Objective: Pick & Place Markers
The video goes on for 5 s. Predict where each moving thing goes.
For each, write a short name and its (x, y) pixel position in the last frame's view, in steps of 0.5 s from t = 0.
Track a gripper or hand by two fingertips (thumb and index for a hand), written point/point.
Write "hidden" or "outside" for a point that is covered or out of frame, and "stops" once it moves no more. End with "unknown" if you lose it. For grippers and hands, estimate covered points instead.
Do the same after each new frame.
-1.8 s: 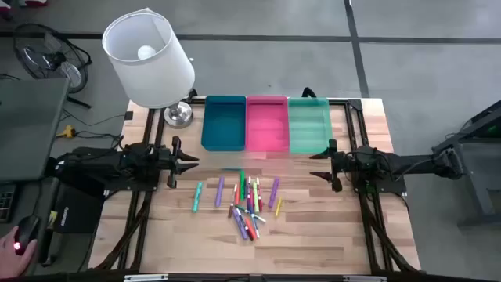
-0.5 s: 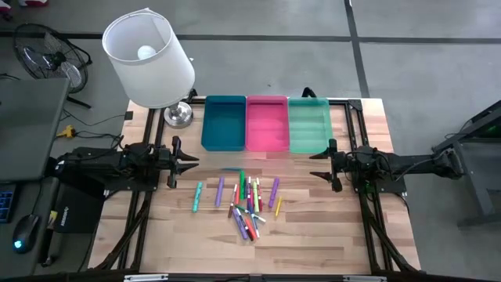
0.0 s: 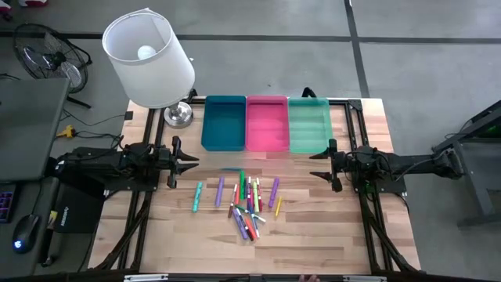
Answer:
hand on the left: outside outside outside outside outside outside (218, 280)/(207, 263) (217, 280)/(207, 266) (217, 280)/(208, 271) (218, 280)/(209, 276) outside
robot's right gripper: (309, 172)/(309, 159) (309, 172)/(309, 159) (309, 172)/(309, 159) (309, 172)/(309, 159) (309, 172)/(309, 159) (309, 172)/(309, 159) (309, 172)/(309, 159) (310, 166)/(310, 154) (307, 152)/(309, 140) (288, 155)/(293, 144) (290, 164)/(296, 154)

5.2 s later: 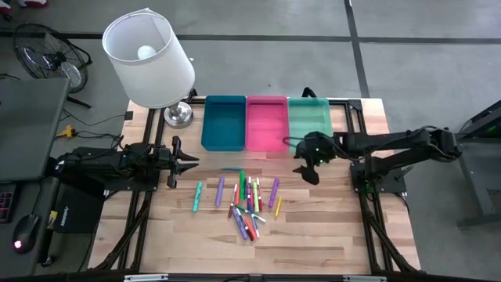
robot's right gripper: (292, 171)/(293, 159) (295, 191)/(290, 177) (292, 207)/(284, 195) (292, 212)/(280, 205) (287, 213)/(275, 208) (286, 209)/(274, 203) (287, 210)/(275, 205) (285, 210)/(277, 206) (286, 210)/(281, 207) (284, 208)/(283, 207) (283, 205)/(282, 204)

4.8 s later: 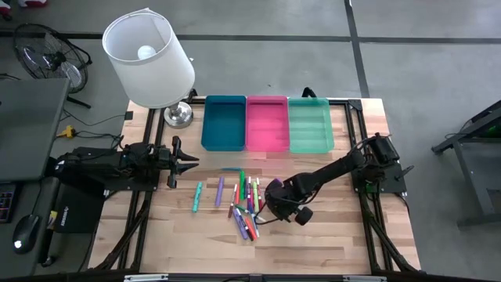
robot's right gripper: (284, 207)/(283, 206) (282, 202)/(282, 200) (288, 188)/(288, 186) (299, 175)/(299, 173) (308, 147)/(309, 145) (312, 134)/(312, 132) (307, 136)/(307, 133) (309, 139)/(309, 134) (309, 139)/(308, 129) (299, 160)/(295, 152) (283, 177)/(277, 171)

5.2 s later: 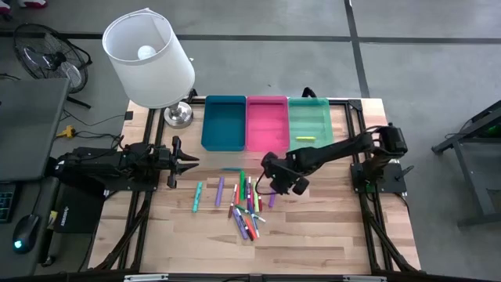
thick purple marker: (274, 193) (274, 193) hidden hidden hidden hidden hidden hidden hidden hidden (267, 137)
robot's right gripper: (279, 180)/(273, 175) (276, 189)/(270, 185) (277, 198)/(271, 194) (280, 198)/(277, 196) (280, 198)/(278, 196) (281, 189)/(279, 186) (274, 170)/(273, 168) (266, 151)/(266, 148) (267, 133)/(267, 130) stops

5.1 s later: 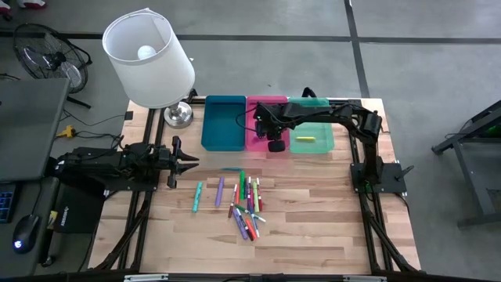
short red marker: (237, 193) (237, 193) (237, 193) (237, 193) (237, 193) (237, 193) (236, 193) (232, 193) (227, 193) stops
white marker with brown cap: (233, 201) (233, 201) (233, 201) (233, 201) (233, 201) (233, 201) (232, 201) (227, 201) (222, 200) stops
robot's right gripper: (269, 135)/(269, 130) (265, 137)/(264, 132) (266, 168)/(265, 162) (271, 190)/(268, 185) (264, 196)/(259, 194) (263, 196)/(258, 195) (263, 195)/(258, 194) (264, 196)/(259, 195) (270, 198)/(265, 196) (272, 197)/(271, 197) (270, 201)/(269, 200)

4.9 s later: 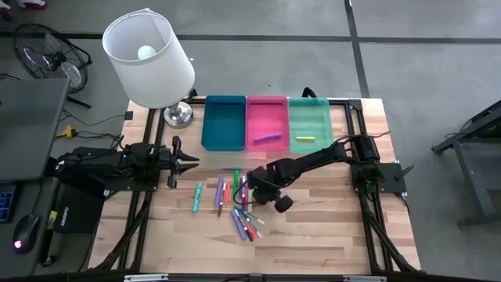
white marker with dark red cap: hidden (261, 193) (259, 193) (255, 188) (246, 176) (236, 162) (235, 154) (234, 152) (234, 151) (232, 145) (229, 135)
robot's left gripper: (199, 161)/(199, 165) (200, 161)/(199, 165) (199, 160)/(199, 164) (198, 155)/(198, 160) (203, 151)/(204, 161) (216, 146)/(216, 158) (240, 144)/(240, 157) (242, 148)/(242, 153) (242, 149)/(242, 151) (242, 147)/(242, 149) (234, 129)/(235, 130)
robot's right gripper: (271, 200)/(270, 199) (267, 199)/(266, 198) (264, 191)/(264, 190) (259, 189)/(259, 188) (245, 174)/(245, 172) (229, 160)/(229, 159) (228, 153)/(228, 152) (229, 152)/(229, 151) (229, 151)/(229, 150) (229, 154)/(230, 141) (256, 133)/(261, 118)

